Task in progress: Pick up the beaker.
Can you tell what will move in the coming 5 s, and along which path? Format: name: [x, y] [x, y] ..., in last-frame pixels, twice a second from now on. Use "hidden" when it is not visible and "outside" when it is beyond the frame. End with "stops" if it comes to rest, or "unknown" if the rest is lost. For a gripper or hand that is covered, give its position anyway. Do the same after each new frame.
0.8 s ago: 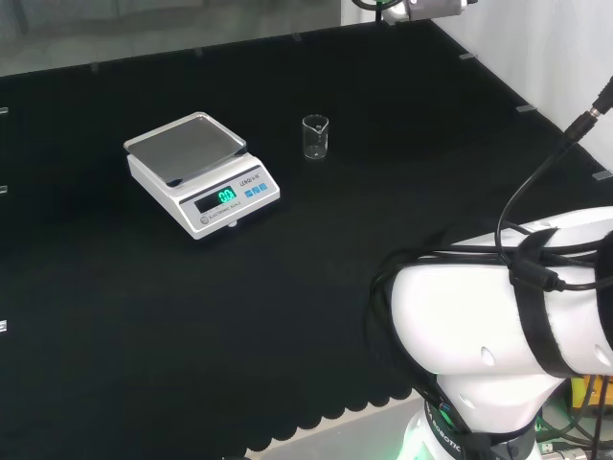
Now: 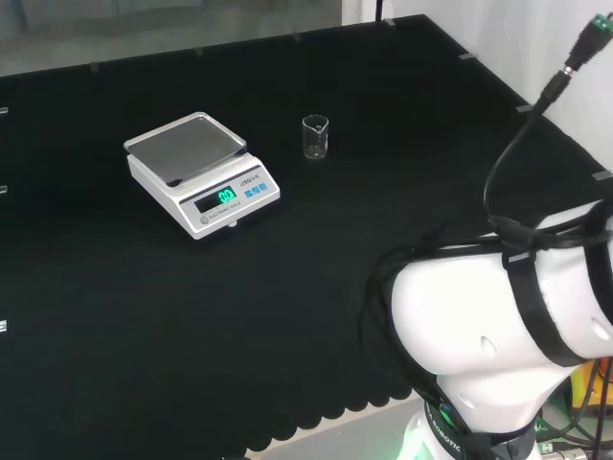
robot's hand: outside outside outside [279, 27] [281, 53] [284, 82] [288, 108] [297, 115] [304, 126] [318, 140] [305, 135]

